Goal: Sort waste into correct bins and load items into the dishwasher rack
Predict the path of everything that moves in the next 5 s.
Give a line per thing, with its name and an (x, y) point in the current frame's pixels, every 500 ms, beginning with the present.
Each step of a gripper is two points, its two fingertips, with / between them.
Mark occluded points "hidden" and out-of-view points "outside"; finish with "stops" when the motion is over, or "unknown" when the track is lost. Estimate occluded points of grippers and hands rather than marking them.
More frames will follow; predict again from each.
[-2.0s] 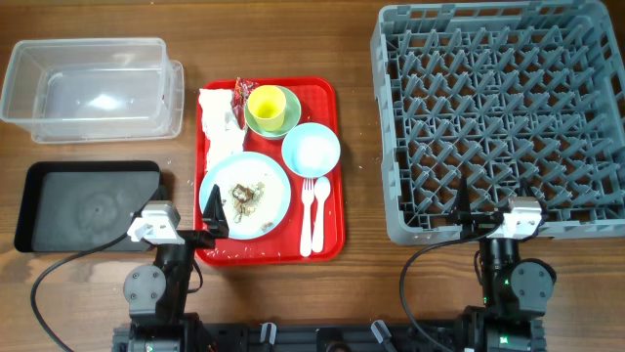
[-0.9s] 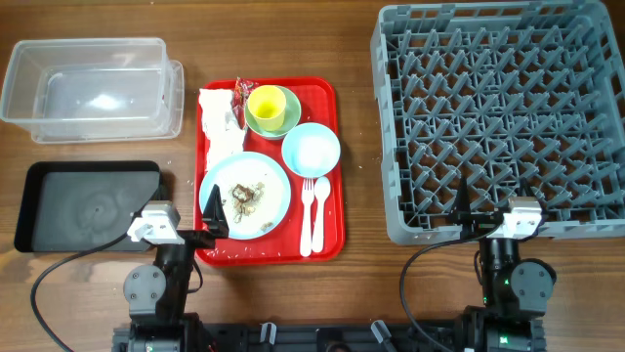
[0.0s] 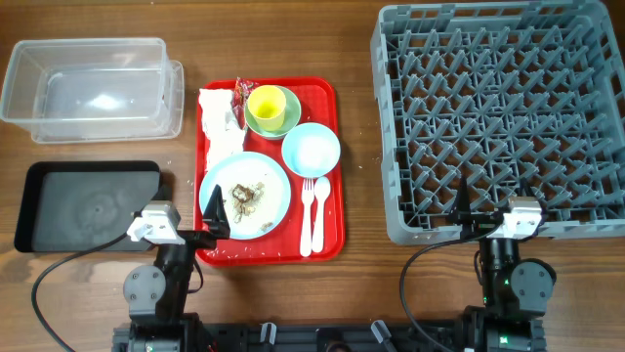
crumpled white napkin: (223, 137) (223, 137) (223, 137) (223, 137) (223, 137) (223, 135) (214, 123) (190, 102) (163, 105) (132, 106) (121, 104)
robot's left gripper: (167, 185)/(216, 185) (171, 171)/(215, 179) (176, 110)/(223, 95) (185, 111)/(230, 98) (207, 126)/(225, 121) (219, 126)/(219, 126) (207, 105)/(207, 105) (148, 43)/(148, 43) (64, 56)/(101, 19) (207, 84)/(233, 75) (212, 117)/(232, 108)

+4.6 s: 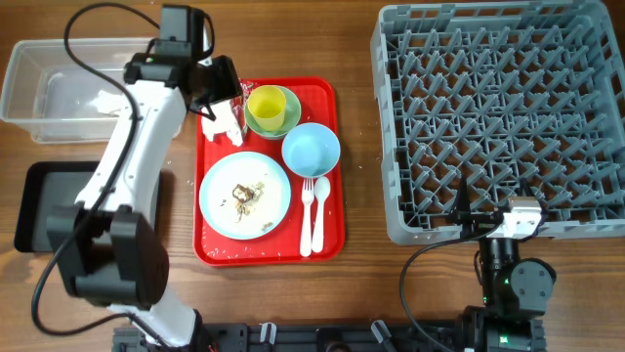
crumpled white napkin: (220, 116) (220, 116) (220, 115) (221, 114) (179, 74) (141, 102) (141, 104) (141, 104) (141, 104) (141, 104) hidden
robot's left gripper: (211, 91)/(236, 83) (213, 120)/(233, 112) (216, 127)/(234, 119) (220, 106)/(220, 106) (120, 46)/(120, 46) (101, 74)/(112, 62) (170, 77)/(170, 77) (145, 91)/(145, 91) (135, 87)/(135, 87) (147, 74)/(147, 74) (148, 98)/(148, 98)

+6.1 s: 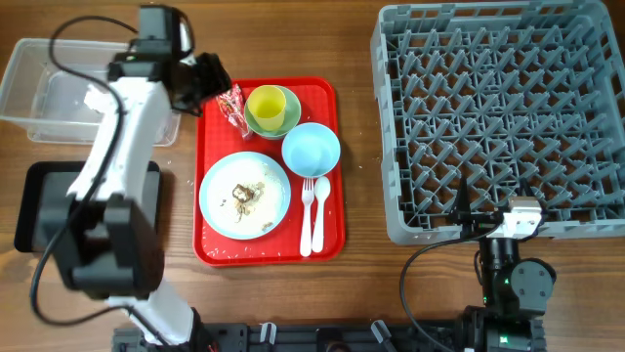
red candy wrapper: (232, 110) (235, 112) (238, 115) (238, 115) (211, 110) (86, 106) (74, 116) hidden (74, 118) stops
robot's left gripper: (204, 95)/(228, 82) (228, 109)/(233, 106) (241, 105)/(250, 100) (239, 113)/(247, 109) (225, 84)/(225, 84) (43, 62)/(50, 50) (62, 94)/(83, 60) (134, 146)/(161, 119) (261, 188)/(282, 184) (280, 203)/(296, 202) (282, 200)/(291, 200)

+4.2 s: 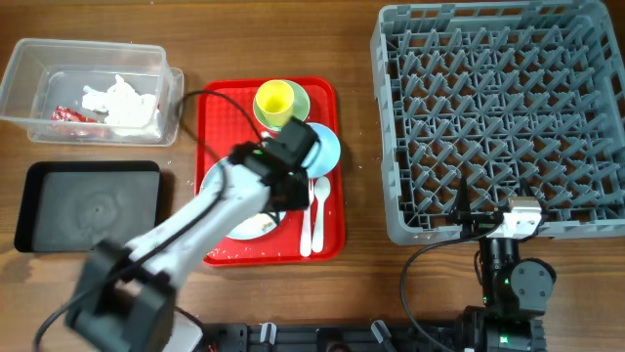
light blue plate: (245, 196) (245, 196) (241, 197) (240, 195) (235, 195) (215, 180) (157, 170) (125, 170) (92, 169) (81, 167) (74, 155)
rice and food scraps: hidden hidden hidden hidden hidden (198, 186) hidden hidden (97, 202) (97, 224) (96, 218)
robot's left gripper: (277, 199)/(299, 198) (278, 199)/(293, 198) (282, 201)/(286, 201) (282, 193)/(282, 193) (277, 189)/(277, 189) (262, 178)/(262, 178) (202, 154)/(203, 154) (129, 134)/(129, 134) (91, 127)/(91, 127) (70, 129)/(70, 129) (61, 125)/(61, 125)

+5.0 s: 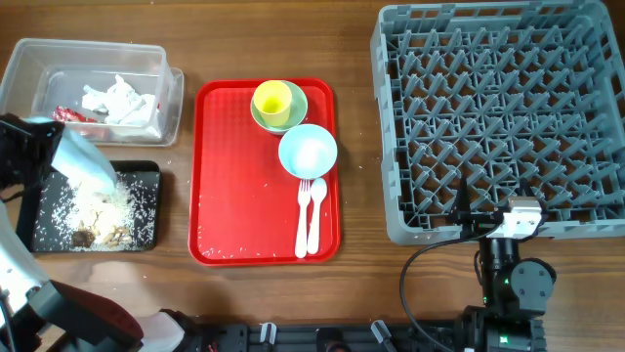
light blue plate: (74, 155) (68, 159) (80, 164) (139, 165) (220, 169) (239, 186) (239, 191) stops
robot's left gripper: (61, 125)/(61, 125) (57, 130)/(57, 130) (63, 134)/(63, 134) (81, 140)/(81, 140) (241, 151)/(241, 151) (276, 173)/(277, 173) (211, 138)/(244, 124) (52, 175)/(75, 124) stops
robot's right gripper: (464, 177)/(520, 179) (464, 177)/(520, 179) (464, 177)/(520, 179) (464, 177)/(520, 179) (464, 177)/(520, 179) (464, 177)/(520, 179) (464, 177)/(520, 179) (464, 177)/(520, 179) (517, 197)/(557, 170) (451, 50)/(463, 26) (224, 64)/(275, 45)

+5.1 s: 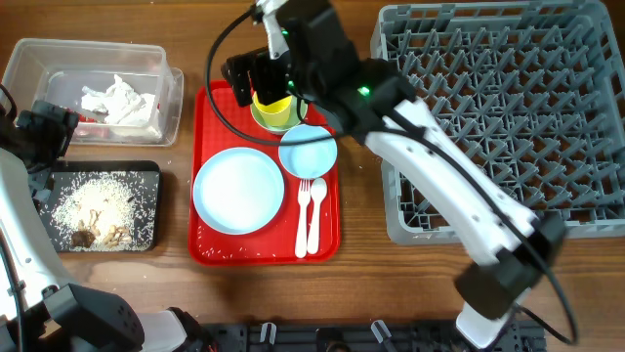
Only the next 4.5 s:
yellow cup: (272, 102) (272, 102) (272, 102) hidden hidden hidden (440, 33) (449, 37) (453, 45) (455, 54)
robot's right gripper: (224, 73)/(274, 54) (221, 109)/(260, 87) (235, 114)/(254, 104) (246, 108)/(258, 103) (259, 98)/(259, 98) outside (447, 27)/(447, 27) (460, 30)/(459, 31) (491, 49)/(496, 59) (436, 8)/(436, 8)

